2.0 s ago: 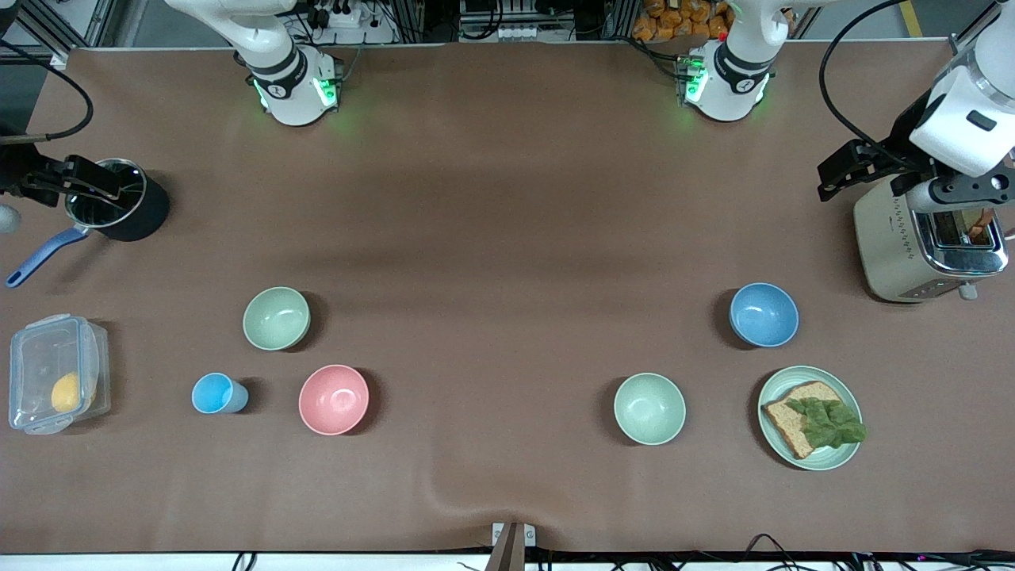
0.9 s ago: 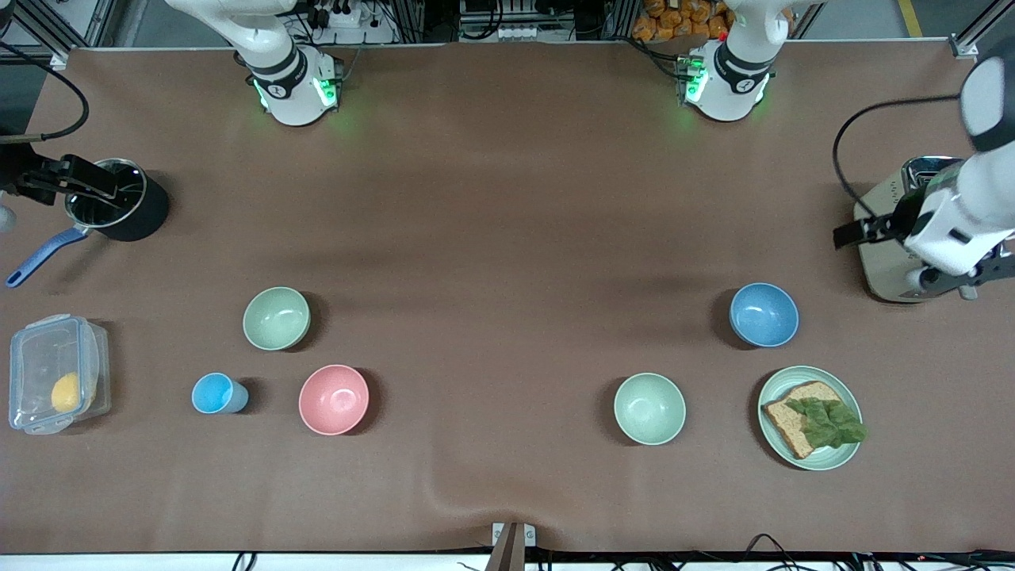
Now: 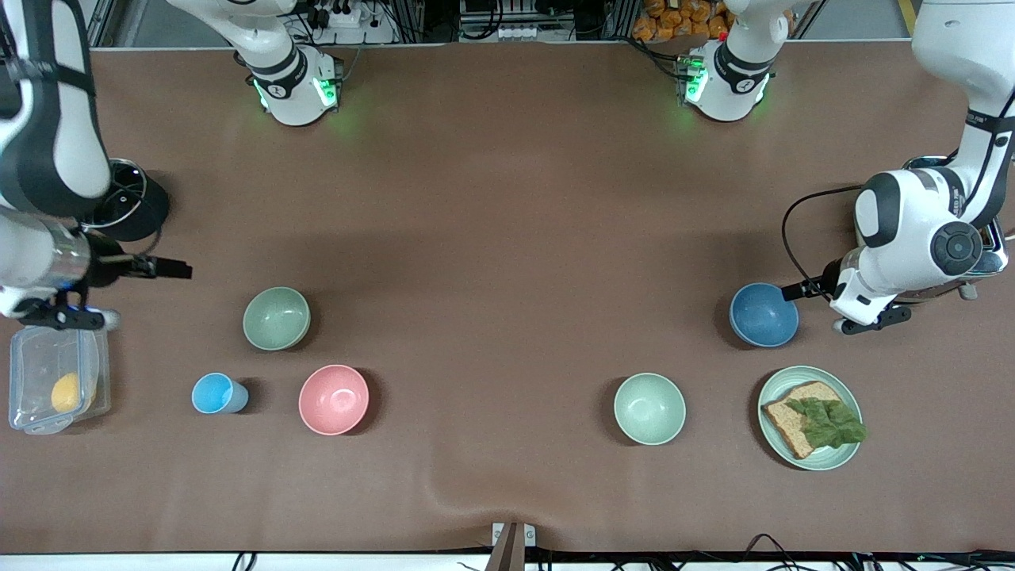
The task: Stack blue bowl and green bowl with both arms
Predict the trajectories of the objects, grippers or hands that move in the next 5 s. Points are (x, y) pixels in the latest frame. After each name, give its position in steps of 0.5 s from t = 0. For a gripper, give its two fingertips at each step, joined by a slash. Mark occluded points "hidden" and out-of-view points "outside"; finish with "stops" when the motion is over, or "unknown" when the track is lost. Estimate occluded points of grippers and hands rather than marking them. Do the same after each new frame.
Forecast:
blue bowl: (764, 316) (764, 316) (767, 313) (765, 315) (759, 317) (759, 316) (724, 310) (691, 301) (672, 295) (656, 290) (636, 286)
green bowl: (276, 319) (276, 319) (276, 319) (276, 319) (278, 319) (294, 323) (352, 324) (422, 326) (491, 319) (516, 317) (519, 317)
robot's left gripper: (787, 295)/(826, 285) (790, 304)/(818, 297) (789, 306)/(806, 302) (793, 307)/(794, 307) (786, 313)/(788, 313) (794, 314)/(797, 313) (759, 310)/(762, 309) (725, 296)/(727, 296) (702, 288)/(705, 288) (687, 283)/(689, 282) (665, 277)/(667, 277)
robot's right gripper: (138, 267)/(186, 270) (174, 307)/(217, 308) (206, 325)/(246, 325) (234, 322)/(270, 323) (253, 320)/(264, 321) (270, 321)/(274, 321) (326, 314)/(330, 315) (398, 312)/(400, 313) (484, 304)/(486, 306) (499, 303)/(500, 305) (494, 300)/(507, 309)

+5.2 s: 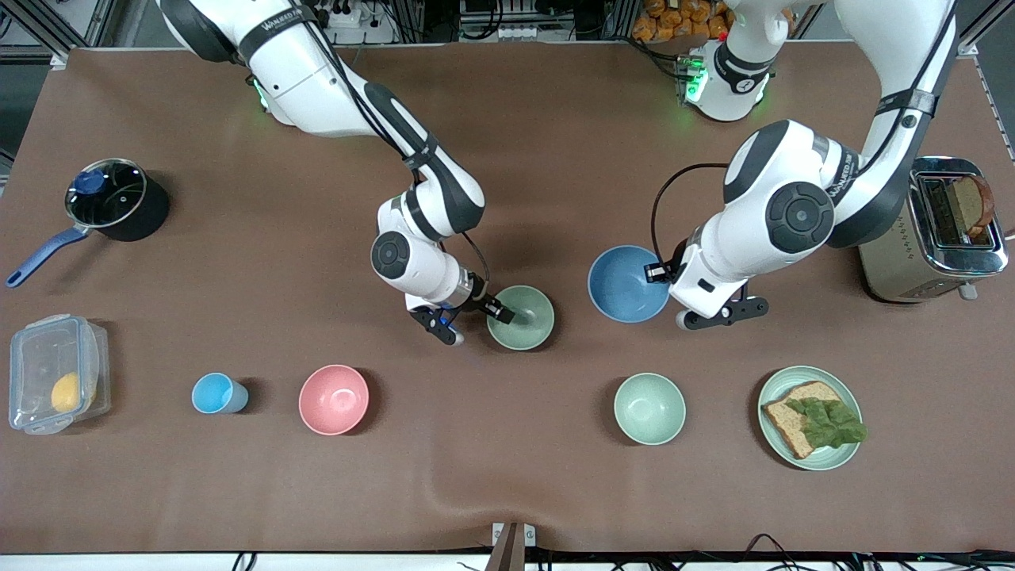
blue bowl: (628, 284) (589, 289) (551, 294) (518, 300) (514, 308) (519, 314) stops
robot's left gripper: (662, 278)/(665, 277) (610, 284)/(613, 283) (566, 288)/(569, 288) (549, 293)/(551, 293) (543, 300)/(545, 299) (550, 306)/(552, 305) (548, 309)/(555, 307) (534, 326)/(570, 315) (617, 336)/(663, 315) (765, 285)/(819, 264) (782, 260)/(842, 247)
robot's right gripper: (488, 300)/(511, 315) (458, 301)/(487, 326) (435, 318)/(454, 353) (458, 331)/(473, 367) (468, 328)/(482, 364) (476, 323)/(491, 358) (479, 323)/(494, 358) (479, 323)/(494, 359) (474, 330)/(490, 365) (371, 327)/(395, 363) (239, 286)/(275, 312)

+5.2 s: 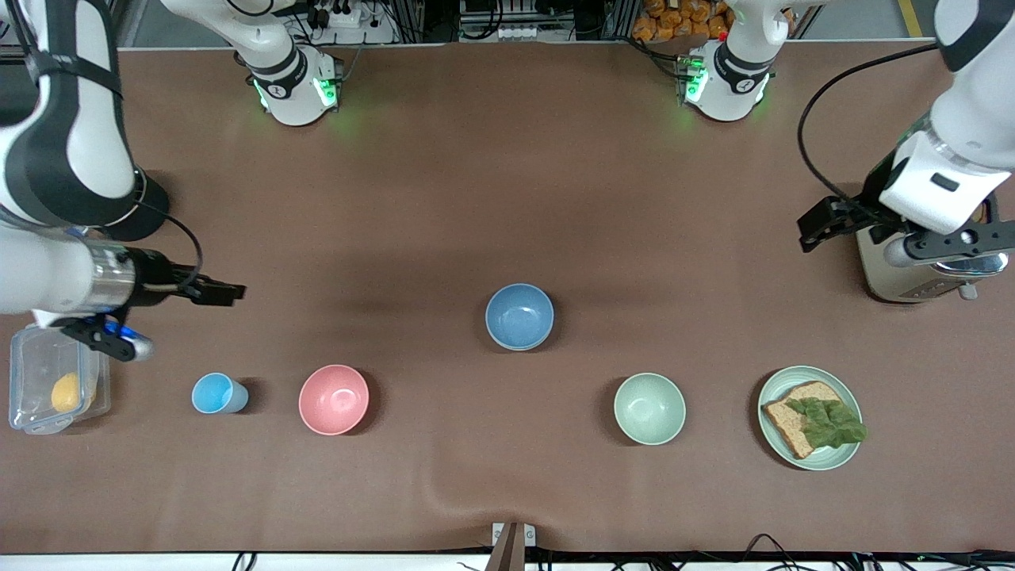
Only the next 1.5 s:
robot's left gripper: (805, 248)/(869, 239) (819, 229)/(884, 221) (823, 213)/(889, 205) (819, 189)/(888, 187)
robot's right gripper: (197, 274)/(241, 291) (83, 253)/(140, 254) (75, 232)/(136, 232) (63, 215)/(124, 215)

